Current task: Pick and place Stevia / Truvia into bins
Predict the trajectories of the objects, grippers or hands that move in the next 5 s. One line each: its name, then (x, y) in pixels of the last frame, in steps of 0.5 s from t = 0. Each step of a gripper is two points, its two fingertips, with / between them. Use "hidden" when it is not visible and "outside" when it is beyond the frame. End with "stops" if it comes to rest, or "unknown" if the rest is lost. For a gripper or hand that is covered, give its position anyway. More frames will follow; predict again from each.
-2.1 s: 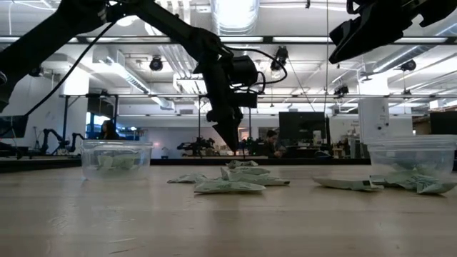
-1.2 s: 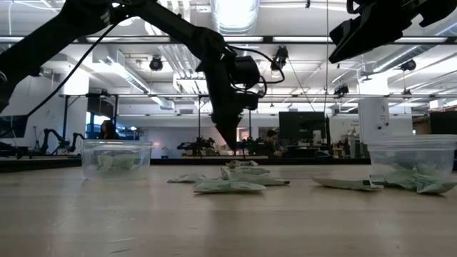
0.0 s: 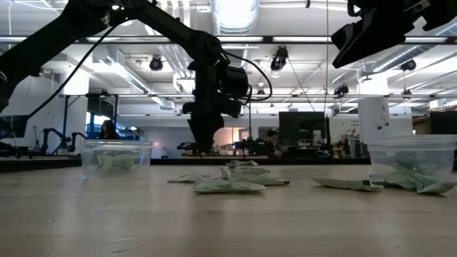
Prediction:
small green sweetener packet: (235, 164) (235, 164) (235, 164) (235, 164) (235, 164) (235, 164) (235, 164) (234, 164) (238, 162) (273, 119) (361, 106)
robot's left gripper: (205, 152)/(202, 151) (214, 142)/(212, 140) (188, 74)/(185, 68) (158, 65)/(154, 62) (156, 72)/(153, 68) (149, 63)/(146, 60) (149, 64)/(146, 61) (150, 65)/(147, 63) (150, 65)/(147, 63) (150, 66)/(147, 63) (153, 67)/(150, 65)
robot's right gripper: (340, 65)/(336, 66) (330, 62)/(327, 63) (290, 95)/(290, 95) (261, 113)/(260, 115) (241, 136)/(244, 136) (236, 154)/(238, 152) (235, 162)/(238, 161) (236, 164)/(238, 163) (241, 161)/(241, 161) (278, 118)/(278, 118) (366, 103)/(366, 103)

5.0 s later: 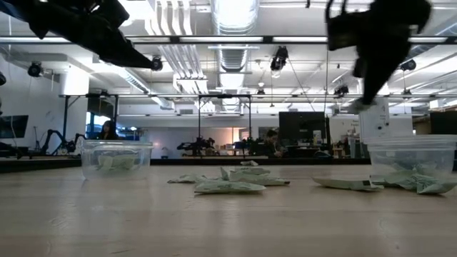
small green sweetener packet: (361, 106) (403, 131) (404, 157) (404, 163) stops
robot's left gripper: (153, 67)/(150, 65) (162, 75)/(159, 73) (162, 77)/(160, 75) (165, 74)/(164, 72) (166, 76)/(164, 74) (167, 73)/(165, 72) (165, 77)/(163, 76) stops
robot's right gripper: (366, 103)/(366, 103) (411, 128)/(411, 128) (411, 125)/(408, 127) (331, 105)/(331, 108) (310, 113)/(313, 114) (264, 127)/(268, 129) (245, 146)/(252, 147) (244, 157)/(251, 157) (249, 159)/(256, 158) (250, 164)/(258, 163) (252, 164)/(256, 163)

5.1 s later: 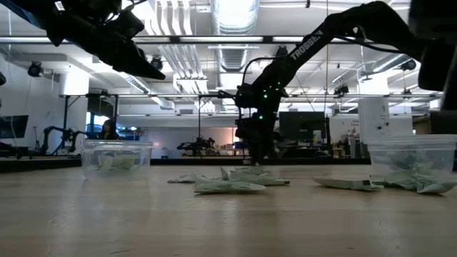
small green sweetener packet: (251, 163) (253, 160) (263, 150) (274, 140) (309, 129) (344, 126) (369, 139) (395, 152) (410, 160) stops
robot's left gripper: (164, 79)/(162, 78) (164, 79)/(162, 78) (164, 80)/(162, 79) (164, 80)/(162, 79) (162, 83)/(160, 82) (163, 83)/(161, 81) (170, 86)/(169, 84) (178, 83)/(174, 80) (184, 64)/(173, 59) (206, 102)/(194, 100) (199, 143)/(187, 145)
robot's right gripper: (254, 164)/(256, 164) (257, 163)/(257, 163) (259, 158)/(259, 158) (278, 139)/(278, 139) (317, 129)/(317, 129) (375, 125)/(375, 125) (406, 137)/(405, 138) (404, 128)/(399, 132) (362, 94)/(360, 97) (337, 81)/(334, 83) (335, 64)/(332, 66)

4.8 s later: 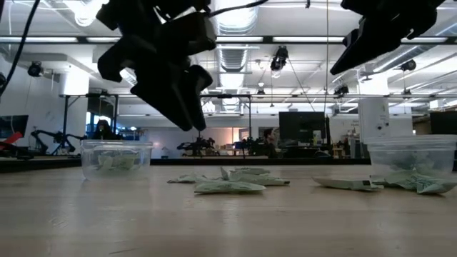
robot's left gripper: (202, 129)/(191, 130) (204, 147)/(202, 147) (199, 146)/(208, 142) (196, 159)/(202, 157) (191, 164)/(198, 163) (259, 119)/(264, 110) (230, 122)/(235, 121) (247, 138)/(246, 142) (250, 162)/(250, 164) (250, 167)/(250, 169) (245, 172)/(245, 175)
robot's right gripper: (336, 71)/(333, 73) (334, 58)/(331, 59) (333, 58)/(331, 59) (336, 60)/(333, 61) (337, 60)/(335, 61) (337, 60)/(335, 62) stops

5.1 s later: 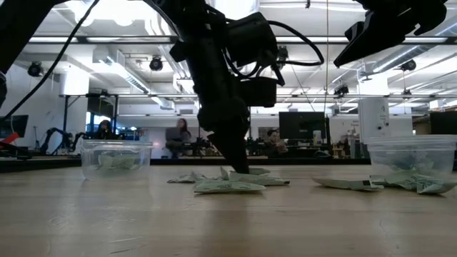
small green sweetener packet: (251, 171) (251, 169) (229, 146) (173, 122) (129, 139) (120, 157) stops
robot's left gripper: (245, 173)/(245, 176) (245, 174)/(245, 174) (224, 148)/(224, 148) (166, 113)/(166, 113) (121, 142)/(120, 142) (116, 134)/(109, 133) (162, 80)/(160, 80) (171, 72)/(171, 74) (169, 74)/(168, 77) stops
robot's right gripper: (338, 64)/(336, 65) (338, 64)/(336, 65) (338, 64)/(336, 65) (339, 66)/(336, 67) (337, 64)/(334, 65) (333, 44)/(329, 48) (355, 74)/(347, 79) (394, 118)/(384, 121) (400, 148)/(384, 150) (405, 163)/(385, 164) (412, 181)/(393, 180)

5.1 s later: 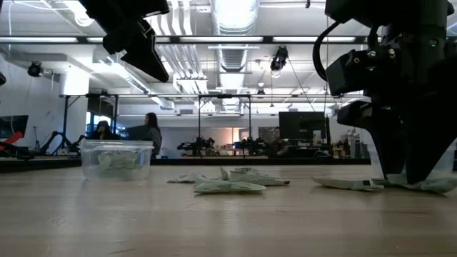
small green sweetener packet: (425, 183) (420, 182) (403, 151) (397, 127) (400, 119) (403, 137) (406, 155) stops
robot's left gripper: (167, 77)/(167, 80) (167, 77)/(167, 80) (166, 79)/(165, 82) (165, 80)/(164, 83) (165, 80)/(165, 83) (165, 80)/(165, 83) (190, 83)/(185, 83) (226, 114)/(219, 116) (241, 140)/(235, 142) (250, 153)/(242, 156) (249, 166)/(241, 170)
robot's right gripper: (412, 181)/(393, 180) (406, 181)/(403, 180) (396, 154)/(396, 154) (391, 100)/(391, 100) (394, 113)/(394, 113) (388, 117)/(383, 116) (344, 63)/(340, 64) (315, 53)/(314, 52) (330, 53)/(330, 52) (336, 54)/(335, 53) (335, 54)/(335, 53)

